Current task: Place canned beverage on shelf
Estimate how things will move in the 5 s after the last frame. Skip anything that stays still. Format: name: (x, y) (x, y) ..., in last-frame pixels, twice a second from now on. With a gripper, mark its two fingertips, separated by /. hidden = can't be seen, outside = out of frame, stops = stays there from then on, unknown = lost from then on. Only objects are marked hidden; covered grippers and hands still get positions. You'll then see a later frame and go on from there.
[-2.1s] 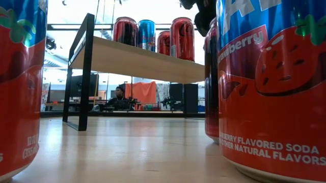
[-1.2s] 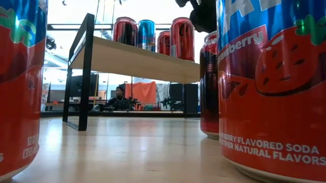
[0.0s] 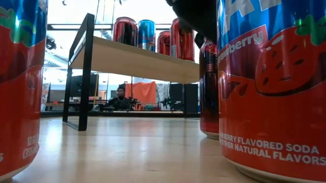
dark red cola can: (228, 85) (203, 73) (184, 21) (145, 18) (145, 24) (145, 28) (145, 27) stops
left gripper: (200, 48)/(242, 42) (174, 45)/(216, 43) (160, 9)/(196, 0) (129, 4)/(159, 0) (130, 12)/(159, 10) (131, 18)/(159, 18) (131, 17)/(159, 17) (130, 16)/(159, 15) (130, 15)/(160, 12) (130, 13)/(160, 8) (129, 12)/(161, 6)

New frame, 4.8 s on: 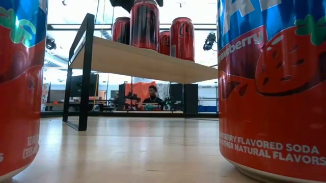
strawberry Fanta can: (291, 65) (291, 65) (291, 65) (291, 65) (291, 65) (291, 65) (291, 65) (291, 65) (291, 65) (286, 65) (266, 65)

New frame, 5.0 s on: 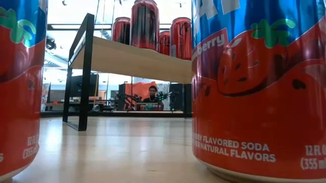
dark red cola can: (145, 25) (145, 25) (145, 25) (139, 24) stops
slim blue Red Bull can: hidden (186, 21) (176, 23) (170, 20) (169, 27) (169, 28) (174, 32) (181, 45) hidden hidden hidden
right gripper: outside outside outside outside (170, 7)/(181, 11) (172, 10)/(183, 13) (173, 11)/(187, 15) (179, 5)/(195, 10) outside outside outside

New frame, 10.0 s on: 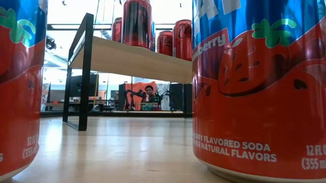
slim blue Red Bull can: hidden hidden (176, 0) (176, 0) (179, 0) (179, 0) (175, 0) (172, 1) (172, 11) (170, 24) (168, 29)
right gripper: outside outside outside outside outside outside outside outside (166, 8)/(176, 16) (165, 17)/(175, 25) (162, 25)/(172, 33)

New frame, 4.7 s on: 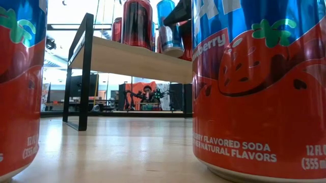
slim blue Red Bull can: (170, 28) (167, 29) (164, 30) (161, 30) stops
right gripper: (164, 23)/(174, 31) (160, 26)/(170, 34) (156, 29)/(167, 38) (154, 27)/(168, 38) (164, 20)/(178, 31) (165, 25)/(178, 37) (162, 34)/(176, 43) (162, 26)/(175, 37) outside outside outside

